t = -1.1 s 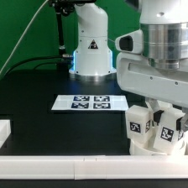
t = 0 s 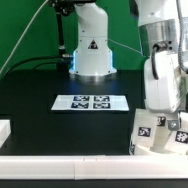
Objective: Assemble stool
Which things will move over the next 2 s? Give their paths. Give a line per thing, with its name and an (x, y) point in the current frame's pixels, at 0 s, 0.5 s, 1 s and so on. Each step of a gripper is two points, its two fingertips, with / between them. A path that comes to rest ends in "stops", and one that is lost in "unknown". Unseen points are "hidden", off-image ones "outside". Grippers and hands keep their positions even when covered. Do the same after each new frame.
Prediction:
gripper: (180, 121)/(177, 127) (181, 121)/(175, 128) (186, 122)/(175, 126) (186, 122)/(174, 126) outside/(183, 110)

